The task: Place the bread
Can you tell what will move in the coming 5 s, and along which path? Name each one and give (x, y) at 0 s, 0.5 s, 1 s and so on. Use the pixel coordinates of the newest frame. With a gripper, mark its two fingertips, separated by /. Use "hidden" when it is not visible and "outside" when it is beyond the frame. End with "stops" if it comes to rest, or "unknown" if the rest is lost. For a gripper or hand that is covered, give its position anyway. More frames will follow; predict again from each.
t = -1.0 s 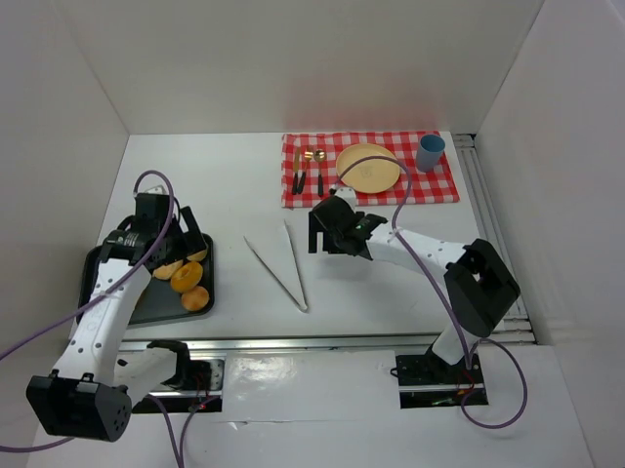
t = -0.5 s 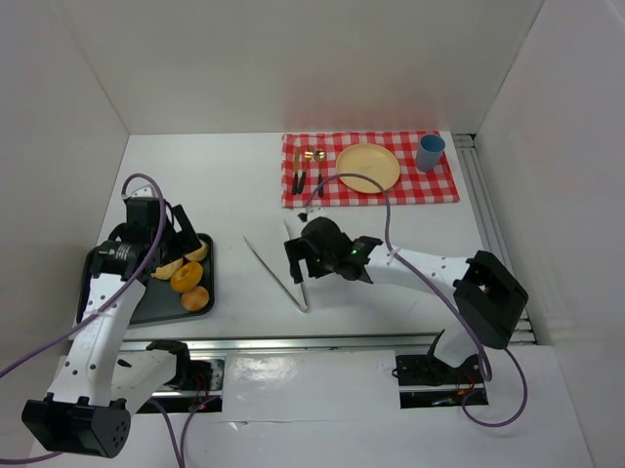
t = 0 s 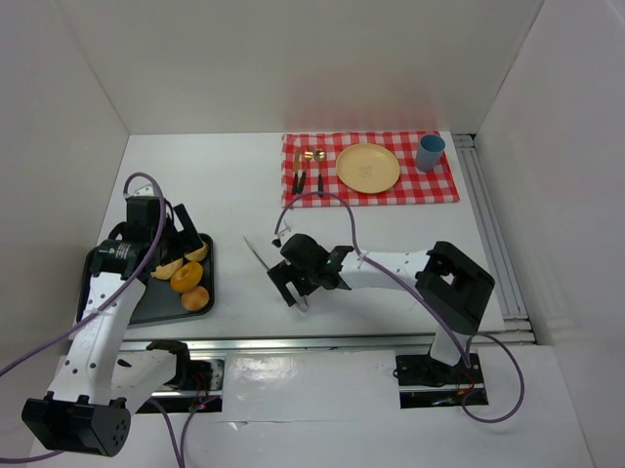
metal tongs: (281, 267) (279, 267) (278, 263) (240, 252) (228, 258) (226, 264) (223, 264) (224, 265) (248, 228) (366, 175) (372, 170)
small round yellow bread: (195, 250) (195, 250) (195, 250) (195, 250) (195, 250) (194, 250) (194, 251) (198, 249) (201, 209) hidden hidden
robot's left gripper: (164, 256)/(197, 241) (164, 254)/(197, 239) (157, 250)/(191, 234) (135, 230)/(171, 211) (132, 232)/(168, 212) stops
robot's right gripper: (285, 297)/(309, 279) (271, 282)/(296, 265) (281, 269)/(287, 265) (234, 260)/(248, 250) (220, 264)/(236, 252) (220, 273)/(235, 260) (216, 273)/(228, 262) (223, 272)/(231, 265) (240, 232)/(248, 227) (360, 178)/(368, 178) (363, 176)/(383, 178)

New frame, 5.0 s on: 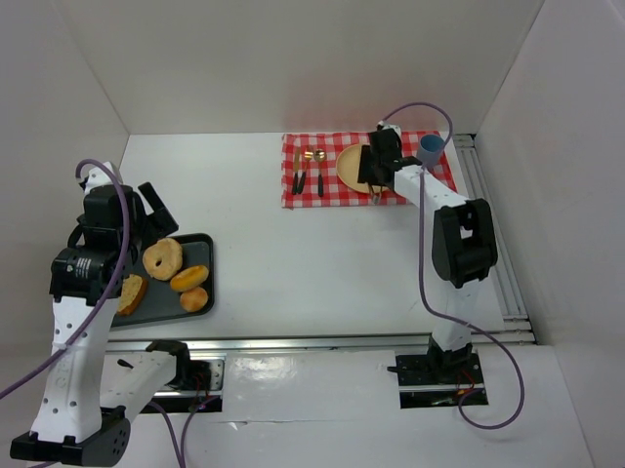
metal tongs: (375, 171) (328, 172) (219, 250) (200, 258) (201, 263) (211, 247) (312, 172) (368, 168) (374, 161) (337, 226) (313, 269)
pale bagel: (163, 258) (163, 258) (163, 258) (163, 258) (163, 258) (174, 243) (286, 149) (355, 150) stops
robot's left gripper: (130, 235)/(167, 216) (130, 235)/(167, 216) (122, 233)/(158, 211) (118, 236)/(155, 213) (117, 236)/(153, 214) (117, 236)/(154, 214) (116, 236)/(154, 214) (120, 235)/(157, 214) (121, 235)/(158, 214) (124, 234)/(161, 213) (129, 233)/(166, 214)
robot's right gripper: (364, 178)/(383, 180) (322, 165)/(343, 163) (218, 261)/(233, 250) (202, 268)/(216, 257) (200, 273)/(214, 262) (207, 257)/(214, 251) (304, 176)/(312, 175) (362, 170)/(373, 172) (365, 161)/(384, 164) (344, 212)/(364, 210) (302, 281)/(321, 268)

